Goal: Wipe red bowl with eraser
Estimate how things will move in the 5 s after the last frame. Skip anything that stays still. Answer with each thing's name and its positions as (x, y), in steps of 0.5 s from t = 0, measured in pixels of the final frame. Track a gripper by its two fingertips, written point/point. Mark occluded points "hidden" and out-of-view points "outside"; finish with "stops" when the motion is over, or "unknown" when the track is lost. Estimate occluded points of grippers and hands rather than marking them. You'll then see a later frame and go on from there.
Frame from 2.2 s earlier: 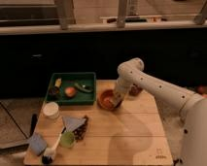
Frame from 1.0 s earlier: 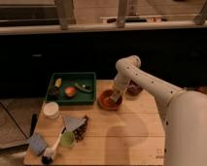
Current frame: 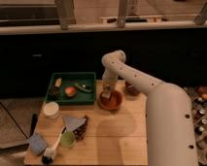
white eraser: (106, 94) (109, 102) (113, 103) (114, 101) (110, 99) (109, 100) (114, 103) (113, 98) (106, 99) (108, 103) (115, 104)
robot's right gripper: (108, 91)/(107, 91) (110, 99)/(109, 99) (115, 103)/(114, 102) (116, 95)/(114, 95) (110, 93)/(109, 93) (109, 99)/(108, 99) (115, 101)/(113, 101) (115, 97)/(113, 96) (106, 97)/(104, 97) (107, 102)/(106, 102) (117, 102)/(116, 102)

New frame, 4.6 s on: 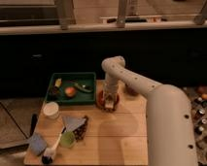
white eraser: (109, 104) (117, 104) (108, 96) (103, 99) (111, 103) (114, 99) (111, 98) (110, 97) stops
robot's right gripper: (109, 103)/(108, 102) (117, 101)/(116, 101) (108, 95)/(107, 95) (104, 97)/(102, 97) (111, 101)/(110, 101) (115, 97)/(114, 97) (110, 95)/(109, 94) (109, 96)/(108, 96) stops

